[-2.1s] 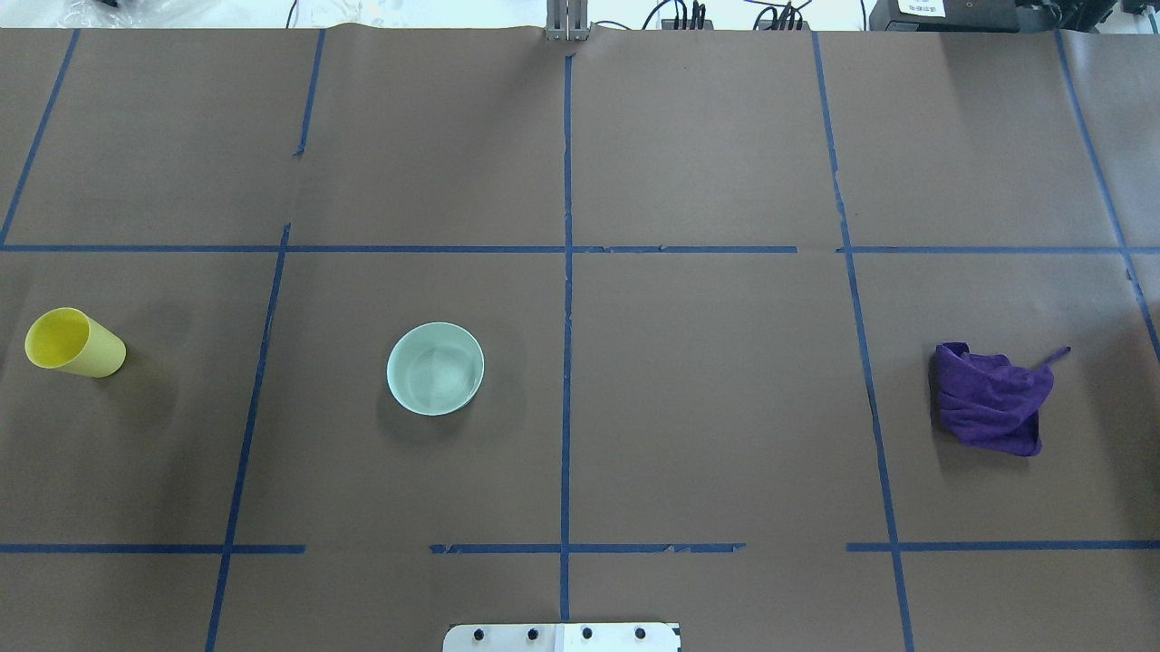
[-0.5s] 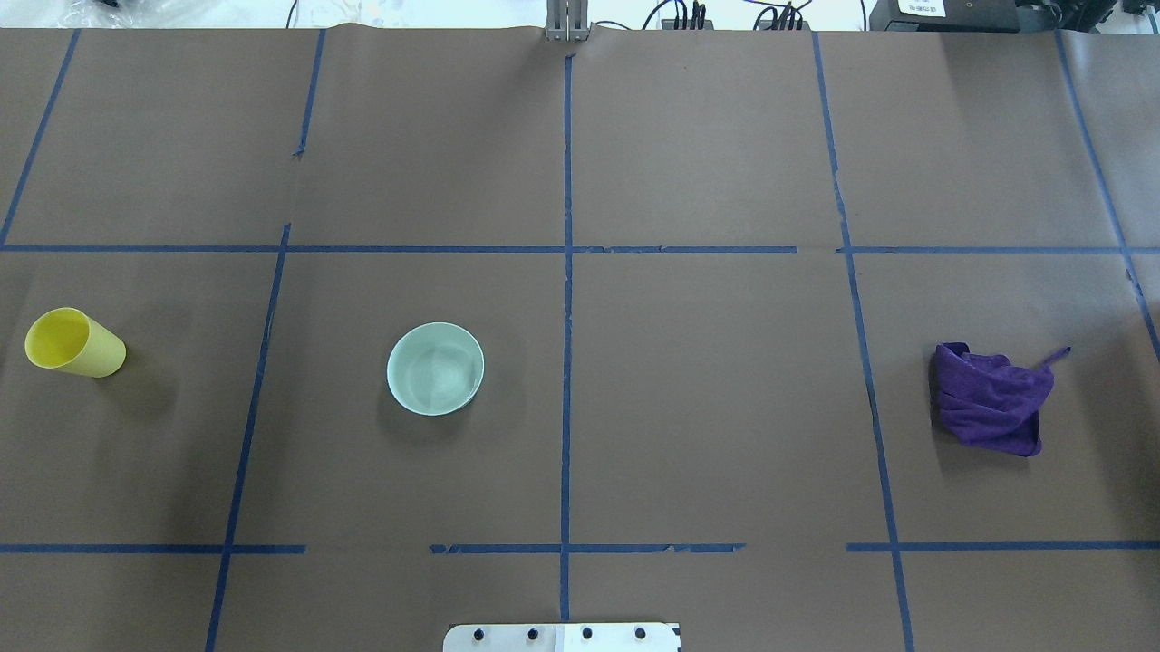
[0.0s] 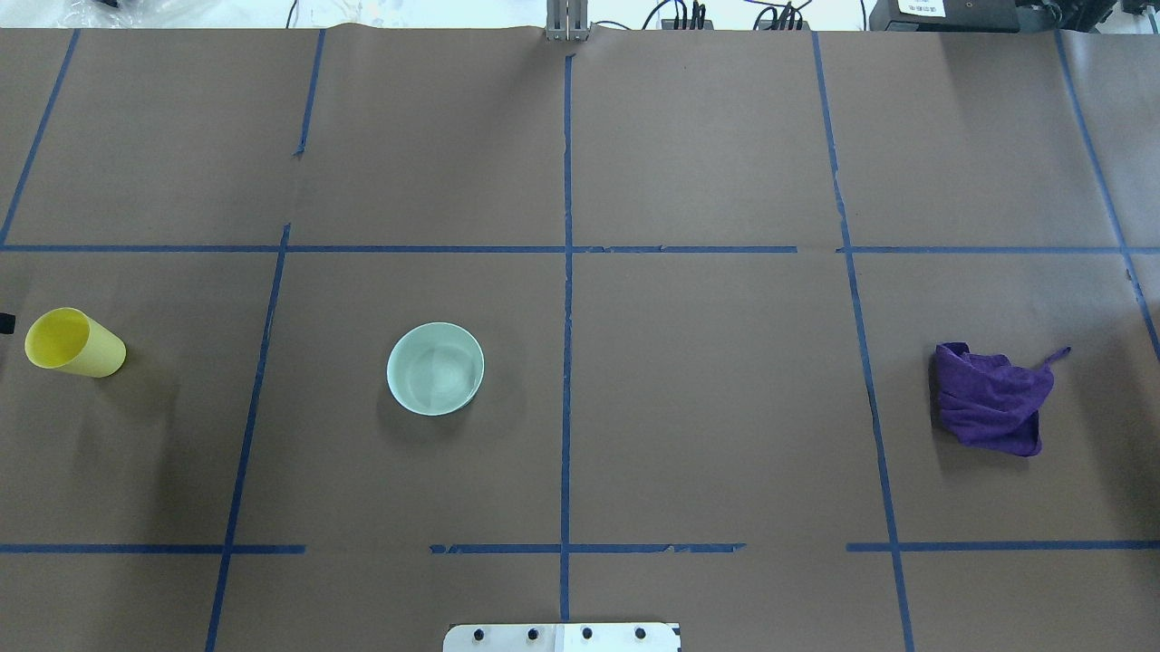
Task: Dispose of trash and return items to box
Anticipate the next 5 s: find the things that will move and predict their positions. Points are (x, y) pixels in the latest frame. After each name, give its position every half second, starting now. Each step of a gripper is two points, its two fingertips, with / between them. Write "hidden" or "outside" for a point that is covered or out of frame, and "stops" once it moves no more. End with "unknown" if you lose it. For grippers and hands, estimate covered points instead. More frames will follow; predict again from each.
yellow cup: (74, 342) (74, 342) (74, 342) (74, 342) (82, 342) (73, 339) (46, 314) hidden hidden hidden hidden
robot's left gripper: outside/(11, 325) outside/(48, 326) (10, 327)/(70, 327) (36, 337)/(83, 340) (61, 342)/(66, 342) (58, 347)/(60, 347) (27, 319)/(29, 319) outside outside outside outside
robot's right gripper: outside outside outside outside outside outside outside (1076, 282)/(1144, 292) (992, 331)/(1058, 338) (954, 387)/(1020, 388) (955, 413)/(1013, 413)

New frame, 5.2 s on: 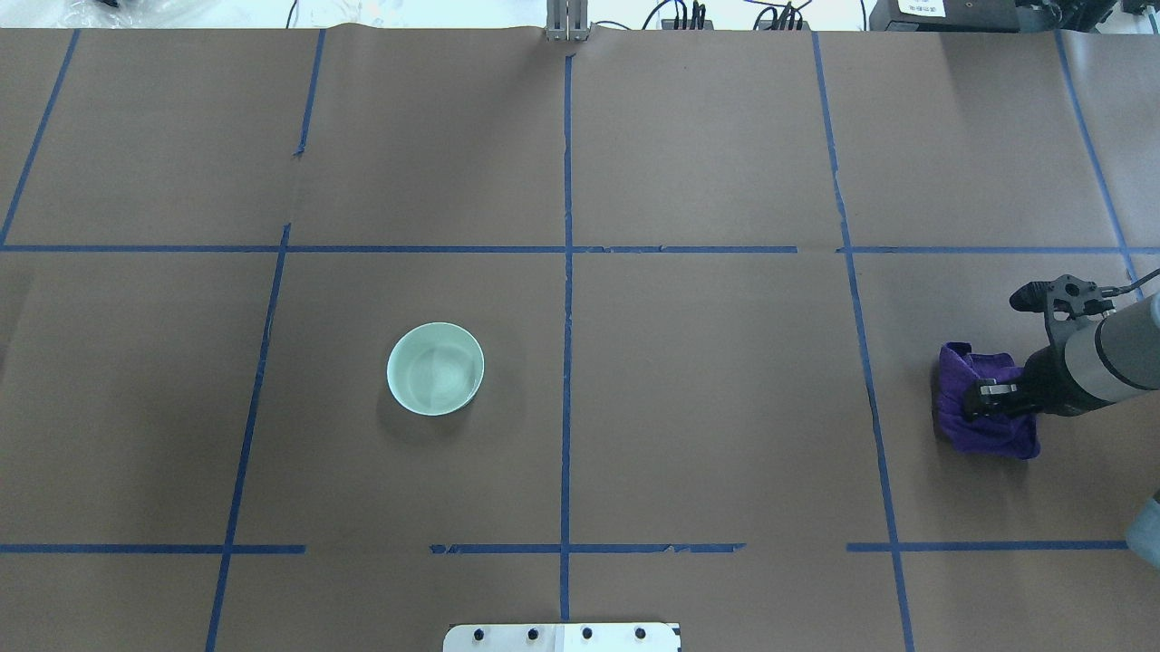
purple cloth: (990, 400) (991, 394) (979, 332) (1024, 262) (1066, 193) (1100, 147) (1120, 129) (1131, 124) (1138, 132) hidden hidden
robot's right gripper: (959, 413)/(1001, 413) (984, 399)/(988, 399) (1000, 334)/(1004, 335) (1052, 264)/(1056, 266) (1101, 189)/(1105, 191) (1152, 137)/(1155, 139) outside outside outside outside outside

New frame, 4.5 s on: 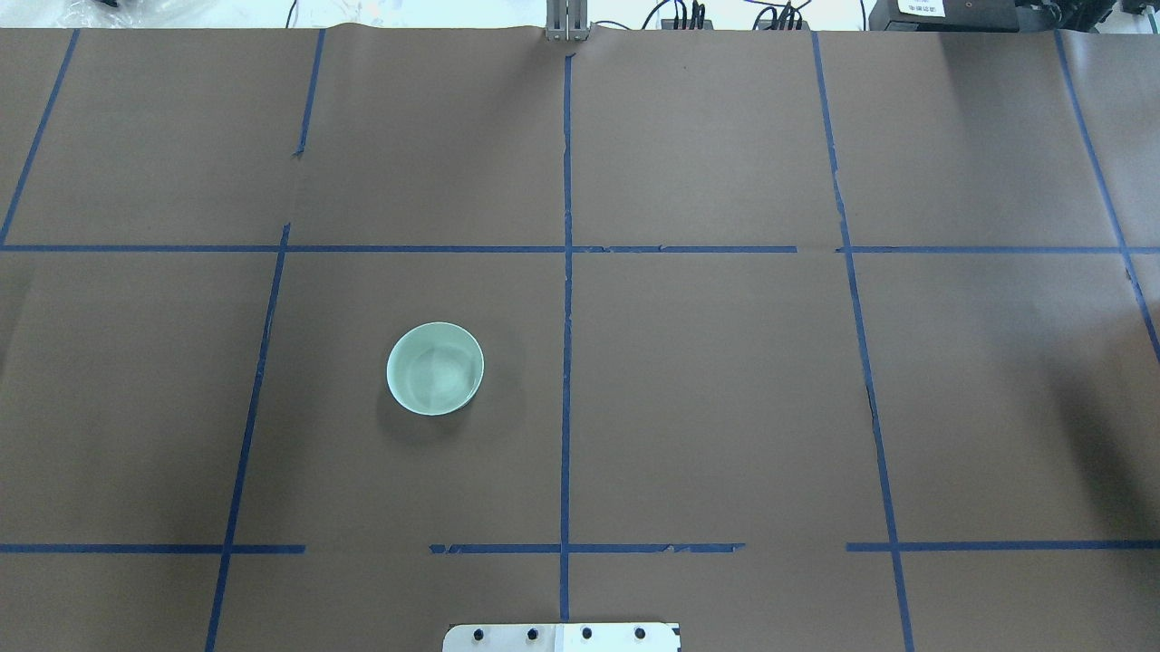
pale green bowl: (435, 368) (435, 368) (435, 368) (435, 368) (435, 368) (435, 368) (435, 368) (435, 368) (422, 344) (397, 304) (299, 236)
robot's left gripper: outside outside (48, 216)/(121, 212) (176, 262)/(246, 251) (252, 316)/(320, 299) (328, 363)/(394, 345) (353, 385)/(416, 369) (376, 387)/(420, 376) (399, 382)/(401, 382) (356, 325)/(358, 325) (258, 248)/(260, 248)

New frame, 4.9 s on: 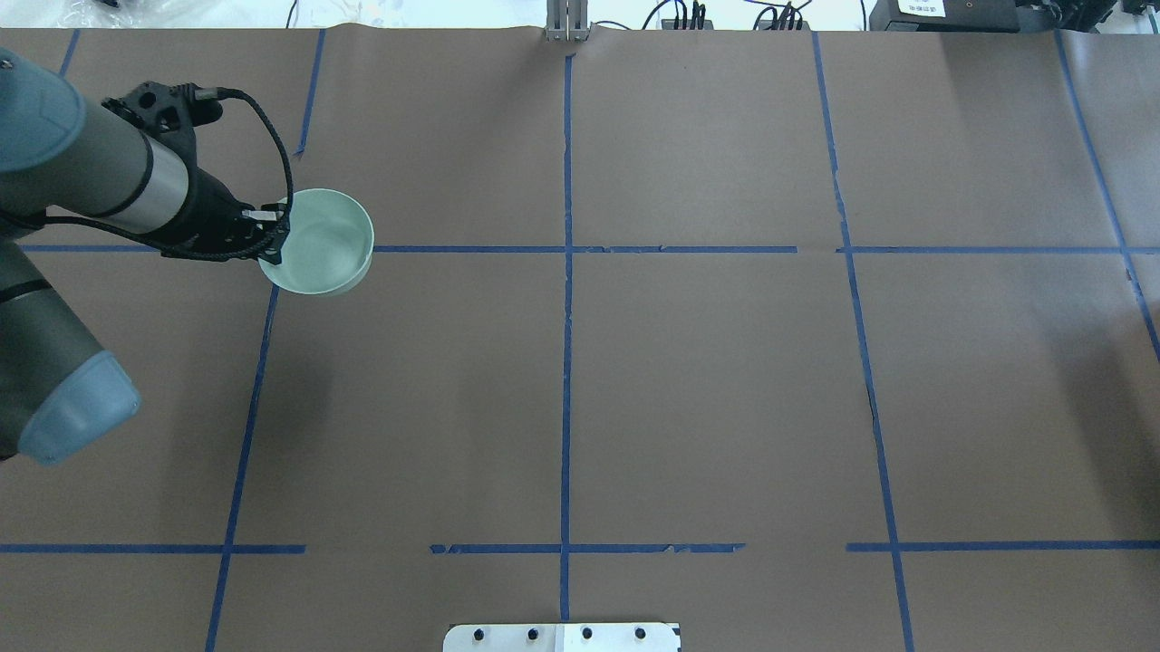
pale green bowl: (315, 243) (169, 183) hidden hidden hidden hidden hidden hidden hidden hidden hidden
robot's left gripper: (271, 256)/(273, 256) (127, 191)/(130, 191) outside outside outside outside outside outside outside outside outside

